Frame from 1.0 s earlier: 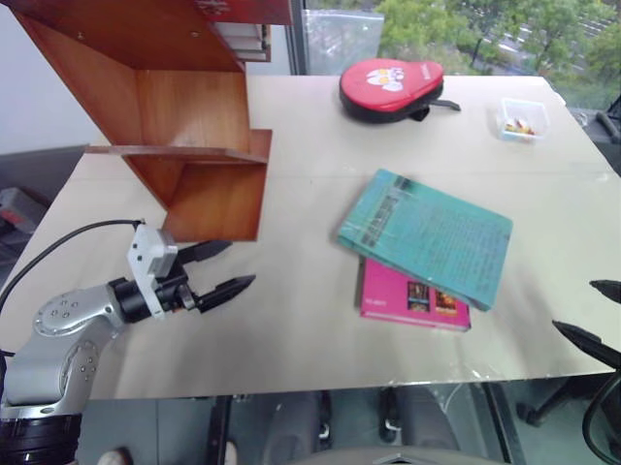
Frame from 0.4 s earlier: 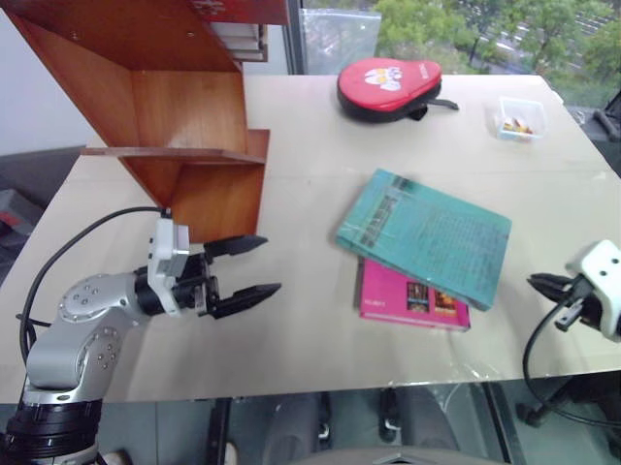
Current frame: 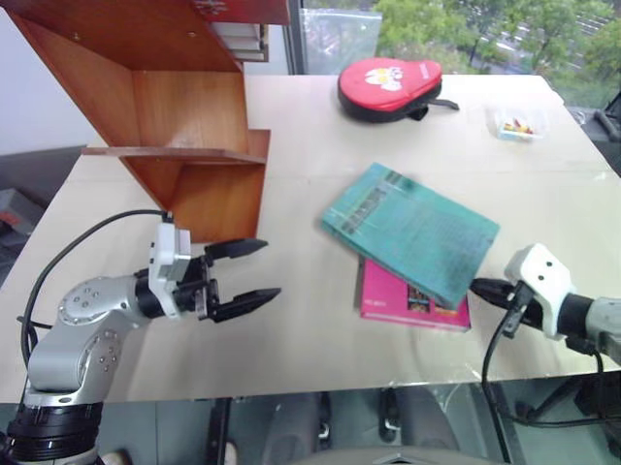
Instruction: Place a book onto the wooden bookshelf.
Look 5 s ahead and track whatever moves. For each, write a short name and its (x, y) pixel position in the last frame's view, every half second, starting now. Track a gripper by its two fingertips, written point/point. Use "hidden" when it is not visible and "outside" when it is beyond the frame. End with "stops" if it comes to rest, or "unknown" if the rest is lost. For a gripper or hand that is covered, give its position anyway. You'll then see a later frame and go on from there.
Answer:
teal book: (410, 232) (391, 229) (391, 229) (391, 229) (390, 215) (378, 164) (380, 180) (414, 227) (413, 232) (418, 231) (423, 231)
pink book: (414, 264) (414, 264) (414, 264) (414, 264) (411, 254) (396, 217) (398, 228) (443, 258) (443, 262) stops
left gripper: (269, 243)/(281, 290) (275, 245)/(291, 286) (330, 256)/(337, 254) (363, 245)/(374, 230) (368, 231)/(374, 222) (354, 201)/(360, 194) (361, 202)/(366, 195) (388, 241)/(394, 233) (382, 244)/(389, 232) (384, 243)/(392, 225) (390, 236)/(397, 228)
right gripper: (472, 280)/(469, 286) (417, 287)/(413, 293) (487, 266)/(457, 315) (481, 233)/(446, 293) (474, 224)/(436, 284) (465, 220)/(428, 279) (459, 220)/(425, 277) (462, 222)/(426, 279) stops

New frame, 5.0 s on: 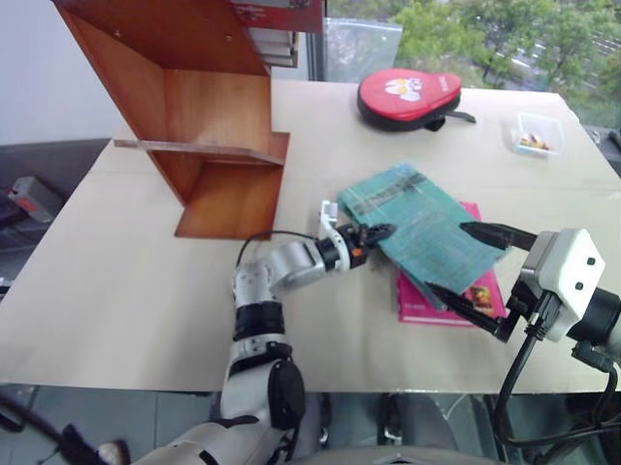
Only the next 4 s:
teal book: (423, 231) (380, 175) (440, 148) (296, 78) (189, 100) (179, 120) (183, 135) stops
pink book: (447, 262) (447, 262) (448, 258) (443, 255) (439, 252) stops
left gripper: (390, 236)/(397, 228) (352, 194)/(358, 191) (365, 157)/(369, 173) (239, 70)/(242, 90) (145, 85)/(144, 106) (187, 94)/(194, 142) (227, 77)/(249, 159) (264, 160)/(289, 215) (302, 244)/(329, 271)
right gripper: (458, 226)/(424, 282) (452, 215)/(418, 271) (447, 197)/(415, 254) (444, 180)/(416, 237) (426, 162)/(402, 221) (426, 157)/(403, 217) (437, 155)/(412, 215) (505, 207)/(471, 251) (572, 259)/(530, 287)

